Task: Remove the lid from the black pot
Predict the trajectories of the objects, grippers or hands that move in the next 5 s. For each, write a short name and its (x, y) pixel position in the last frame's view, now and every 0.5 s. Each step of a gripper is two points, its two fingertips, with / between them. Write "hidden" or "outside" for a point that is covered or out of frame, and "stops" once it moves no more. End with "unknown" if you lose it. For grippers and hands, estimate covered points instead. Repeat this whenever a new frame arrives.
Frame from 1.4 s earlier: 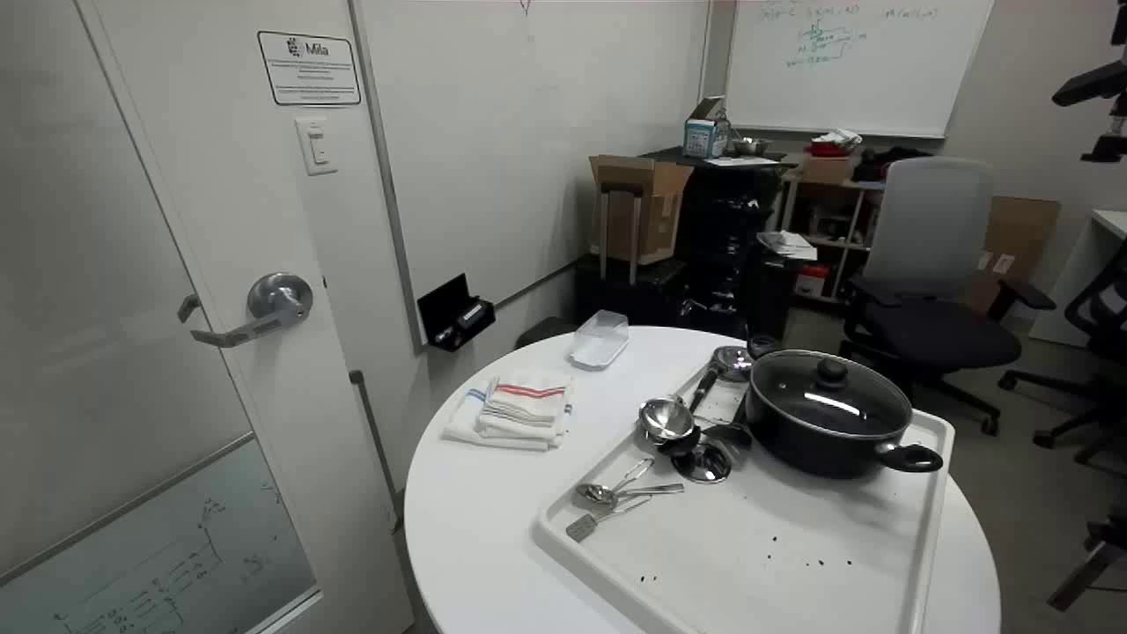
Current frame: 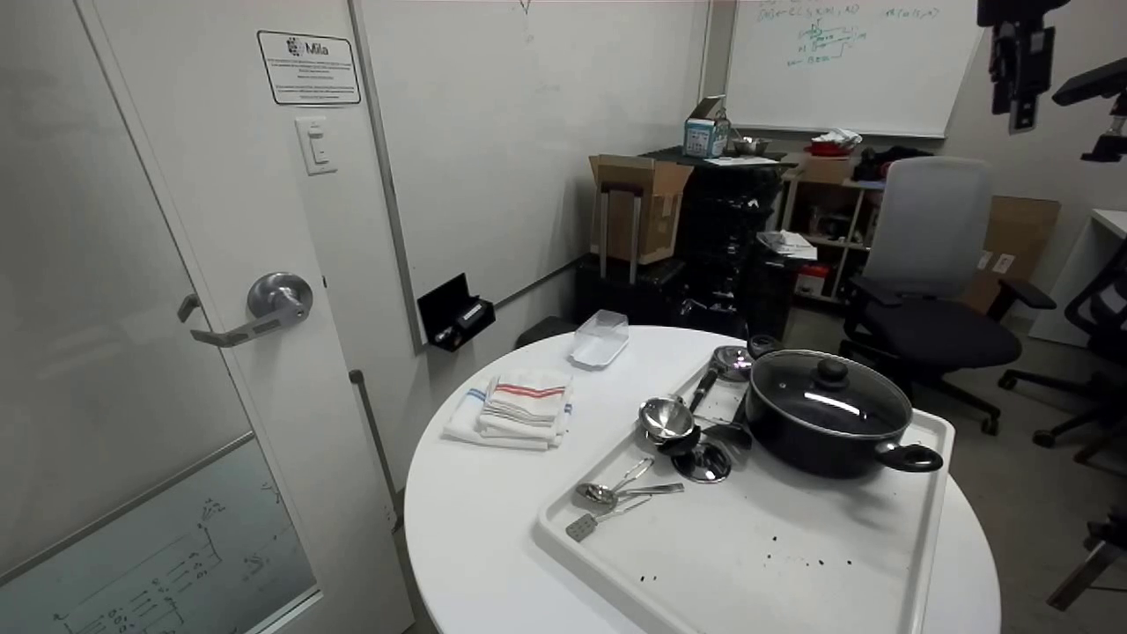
gripper: (1003, 112)/(1019, 132) (921, 174)/(939, 194) (864, 233)/(886, 255) (835, 282)/(860, 305) (833, 314)/(861, 337) (839, 335)/(870, 358) (824, 354)/(858, 380) (821, 366)/(843, 383) (822, 365)/(841, 380) (822, 350)/(842, 365) (815, 347)/(837, 363)

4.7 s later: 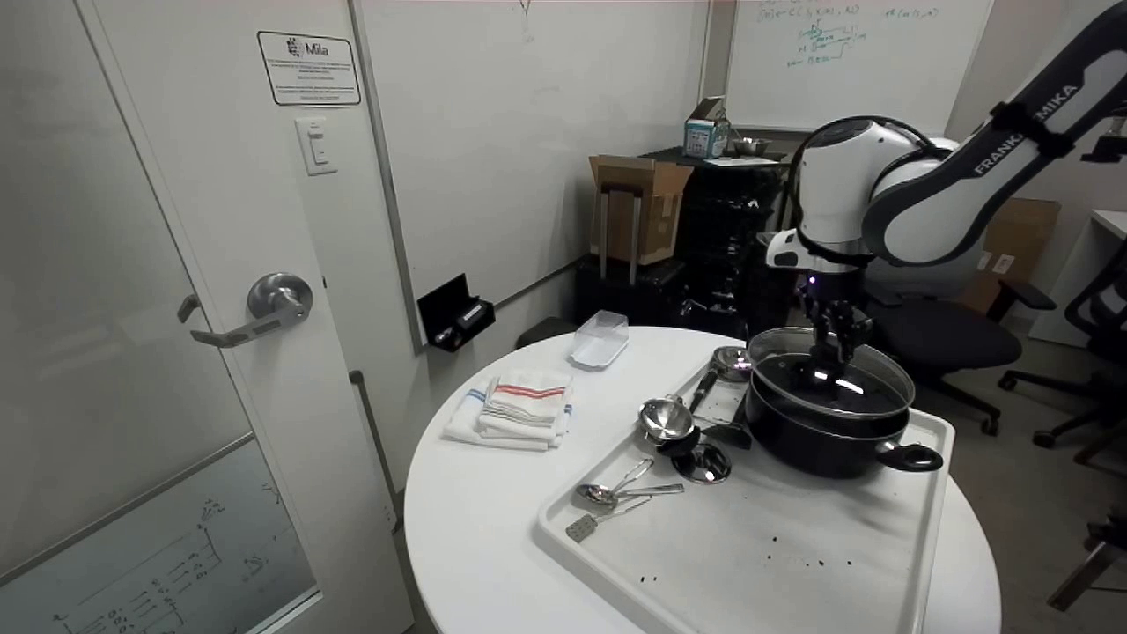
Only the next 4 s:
glass lid with black knob: (831, 372) (819, 412) (806, 453) (819, 493) (831, 534) (840, 548) (840, 551) stops
gripper: (821, 342)/(842, 358) (806, 363)/(831, 381) (789, 413)/(819, 435) (790, 460)/(823, 483) (807, 491)/(842, 514) (814, 506)/(850, 527) (812, 510)/(849, 530) (814, 515)/(859, 537) (805, 513)/(877, 546)

